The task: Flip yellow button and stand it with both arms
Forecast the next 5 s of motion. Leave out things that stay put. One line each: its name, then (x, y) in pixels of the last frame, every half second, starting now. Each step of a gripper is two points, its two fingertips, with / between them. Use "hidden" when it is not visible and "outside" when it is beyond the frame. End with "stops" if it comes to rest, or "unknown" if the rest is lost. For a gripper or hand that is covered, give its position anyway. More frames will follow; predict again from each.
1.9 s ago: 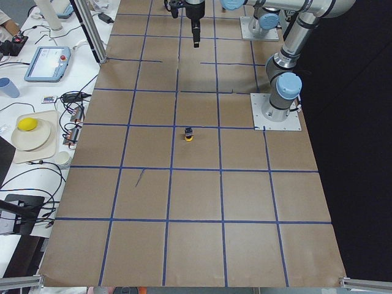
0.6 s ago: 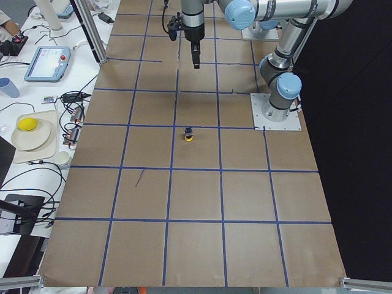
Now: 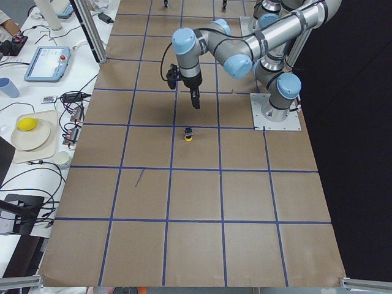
yellow push button with black body: (189, 134) (189, 134) (189, 134) (189, 134) (187, 127) (183, 115) (179, 97) hidden hidden hidden hidden
robot's left gripper: (199, 110)/(197, 94) (197, 136)/(194, 120) (195, 138)/(190, 123) (193, 139)/(188, 126) (192, 136)/(189, 130) (188, 126)/(187, 121) (182, 99)/(181, 94) (181, 63)/(178, 58) (181, 34)/(177, 30) (183, 15)/(178, 12) (182, 1)/outside
robot's right gripper: outside outside outside outside outside outside outside outside outside outside outside/(186, 2)

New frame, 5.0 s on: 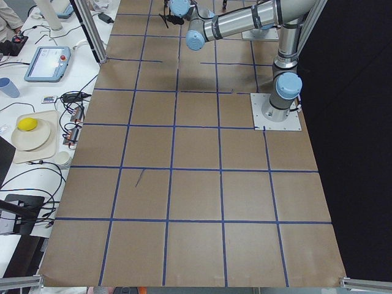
robot's left gripper: (182, 1)/outside outside outside outside outside outside outside outside outside (178, 1)/outside (176, 21)/(165, 7)
robot's right gripper: outside/(186, 2) outside/(185, 1) outside outside outside outside outside outside outside outside outside

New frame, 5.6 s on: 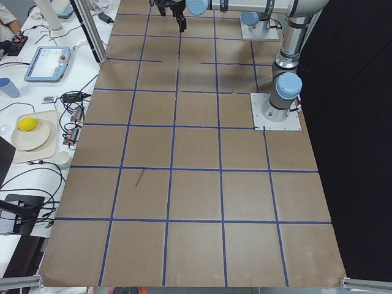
robot's left gripper: (182, 32)/(175, 18) (185, 36)/(183, 22) (192, 34)/(192, 20) (190, 38)/(191, 25) (184, 40)/(186, 28) stops
robot's right gripper: outside outside outside outside outside outside (191, 0)/outside (192, 2)/outside (193, 2)/(189, 0) (195, 2)/outside outside

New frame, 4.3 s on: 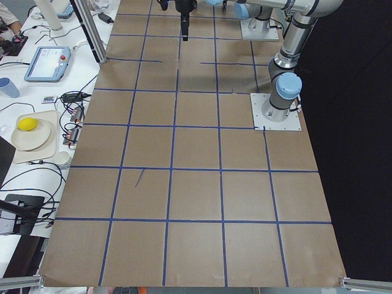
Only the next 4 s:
robot's right gripper: (194, 2)/outside (197, 2)/outside outside outside outside (177, 2)/outside (189, 0)/outside outside outside

